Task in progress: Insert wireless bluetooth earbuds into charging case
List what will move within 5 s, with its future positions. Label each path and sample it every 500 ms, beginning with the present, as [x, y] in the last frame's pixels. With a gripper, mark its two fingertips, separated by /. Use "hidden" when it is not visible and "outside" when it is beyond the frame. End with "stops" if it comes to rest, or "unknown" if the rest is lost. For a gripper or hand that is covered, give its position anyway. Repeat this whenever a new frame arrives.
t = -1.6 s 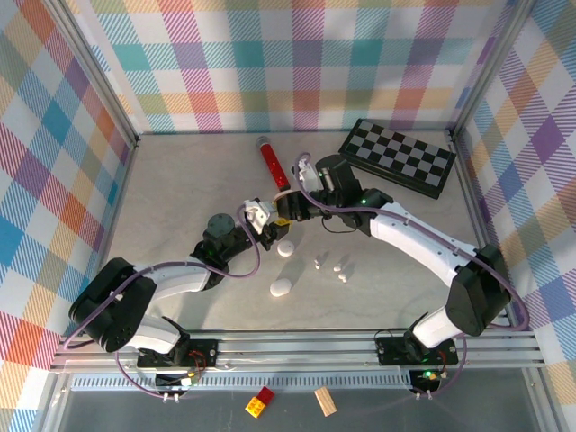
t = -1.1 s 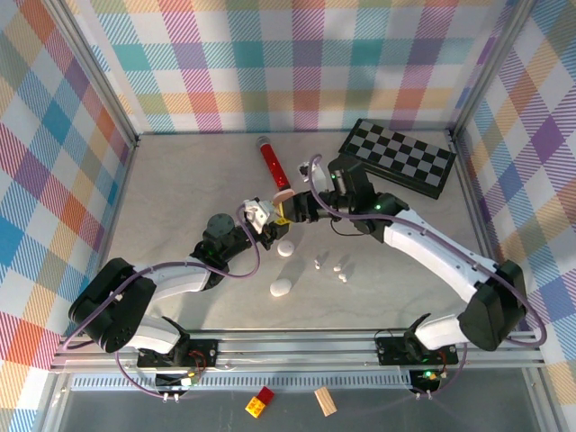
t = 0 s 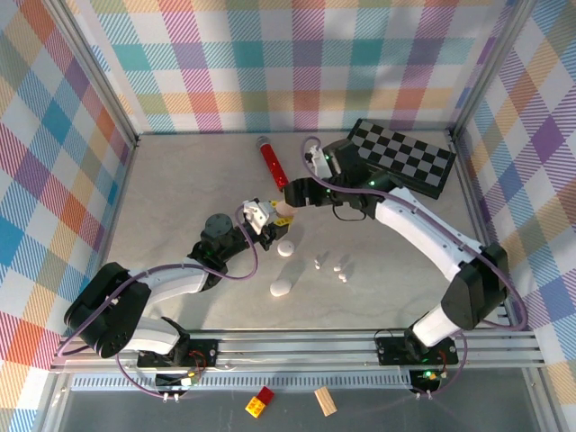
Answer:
pink earbud charging case: [286, 207] [286, 206] [285, 204] [285, 204] [285, 203] [318, 209] [323, 211] stops
robot's left gripper: [286, 206]/[293, 215] [286, 206]/[293, 215] [287, 201]/[294, 210] [287, 200]/[294, 209] [282, 195]/[301, 224] [274, 212]/[292, 240] [270, 215]/[290, 242] [263, 215]/[287, 237] [269, 220]/[294, 237] [275, 233]/[294, 251] [280, 241]/[293, 253]
robot's right gripper: [289, 191]/[309, 187] [289, 197]/[304, 203] [287, 194]/[299, 202] [286, 195]/[291, 199] [291, 195]/[295, 197] [325, 199]/[330, 202] [325, 206]/[329, 208] [331, 198]/[350, 205] [342, 206]/[363, 213] stops

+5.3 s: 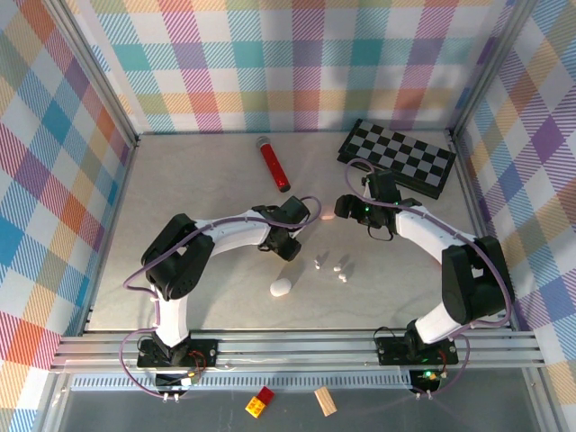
round white charging case: hidden hidden [308, 228] [316, 236] [315, 233] [320, 225] [332, 206] [323, 201] [320, 207] [317, 213] [316, 216]
robot's left gripper: [283, 242]/[292, 252] [291, 233]/[300, 243] [307, 227]/[313, 240] [316, 234]/[319, 248] [314, 231]/[318, 246] [305, 218]/[318, 245] [302, 197]/[311, 212] [313, 201]/[317, 229] [318, 214]/[319, 228] [320, 216]/[320, 227] [320, 220]/[320, 224]
robot's right gripper: [342, 206]/[363, 211] [341, 207]/[362, 210] [330, 221]/[345, 224] [318, 228]/[330, 231] [315, 232]/[320, 233] [325, 219]/[328, 220] [339, 200]/[342, 198] [328, 197]/[330, 194] [323, 210]/[324, 206] stops

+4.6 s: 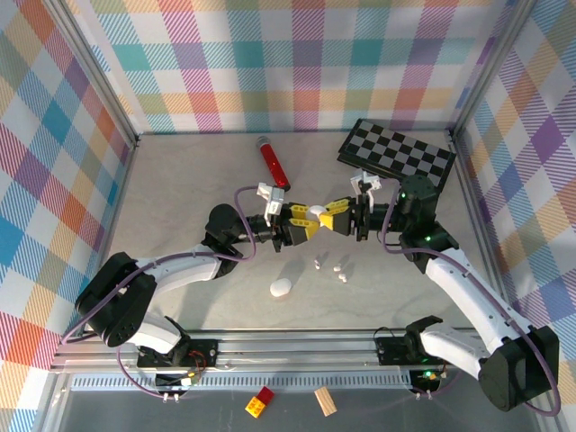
round white charging case: [316, 214] [316, 216] [316, 218] [294, 213] [277, 208] [267, 204] [258, 201] [255, 201] stops
white earbud: [318, 264] [318, 264] [318, 264] [318, 264] hidden hidden hidden hidden [317, 261] [314, 253] [313, 251]
robot's left gripper: [320, 217]/[320, 226] [320, 220]/[320, 225] [319, 222]/[320, 226] [300, 218]/[301, 222] [269, 207]/[271, 210] [258, 203]/[261, 206] [258, 202]/[260, 206] [258, 204]/[261, 207] stops
robot's right gripper: [323, 210]/[323, 207] [322, 213]/[325, 205] [323, 198]/[335, 187] [339, 187]/[364, 179] [322, 235]/[340, 239] [303, 255]/[319, 256] [295, 267]/[312, 267] [300, 262]/[319, 262] [307, 255]/[326, 256] [303, 244]/[320, 245] [303, 237]/[320, 235]

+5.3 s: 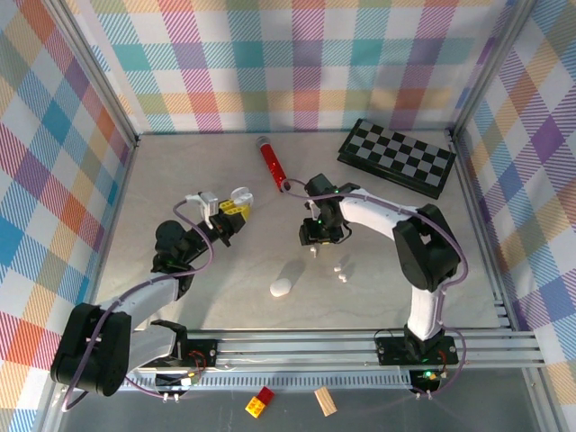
round white charging case: [242, 199] [245, 204] [246, 206] [251, 207] [264, 208] [280, 213] [297, 219] [306, 219] [307, 217] stops
robot's left gripper: [245, 201]/[247, 204] [247, 207]/[249, 210] [249, 209]/[251, 212] [251, 210]/[254, 213] [265, 212]/[267, 216] [283, 217]/[285, 220] [300, 223]/[301, 227] [308, 223]/[309, 227] [309, 220]/[311, 224] stops
robot's right gripper: [307, 240]/[321, 238] [309, 247]/[319, 245] [311, 247]/[317, 246] [313, 247]/[318, 246] [320, 233]/[325, 232] [322, 209]/[328, 207] [317, 201]/[323, 199] [315, 205]/[320, 202] [314, 205]/[319, 203] stops

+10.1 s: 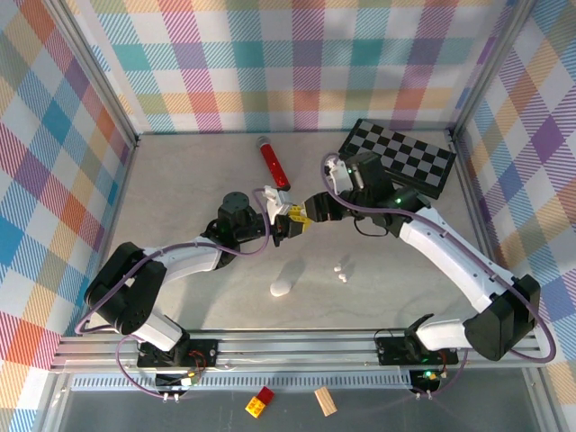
round white charging case: [308, 213] [306, 212] [305, 212] [259, 186] [211, 165] [204, 163] [205, 163] [204, 164] [200, 164] [197, 167] [204, 172]
white earbud: hidden hidden hidden [263, 187] [216, 165] [209, 163] [209, 163] [209, 164] [205, 164] [202, 167] [208, 172]
robot's left gripper: [310, 215]/[312, 219] [310, 215]/[312, 219] [308, 214]/[309, 218] [262, 185]/[265, 188] [212, 166]/[216, 167] [208, 166]/[212, 167] [209, 167]/[212, 168] [209, 166]/[212, 167] [202, 167]/[206, 168] [197, 170]/[201, 170] [202, 175]/[206, 176]
robot's right gripper: [309, 202]/[326, 196] [313, 205]/[328, 201] [314, 202]/[331, 197] [317, 203]/[333, 204] [261, 203]/[275, 201] [235, 214]/[248, 210] [232, 214]/[243, 209] [232, 220]/[242, 215] [238, 222]/[244, 218] [240, 223]/[244, 220] [255, 235]/[259, 231]

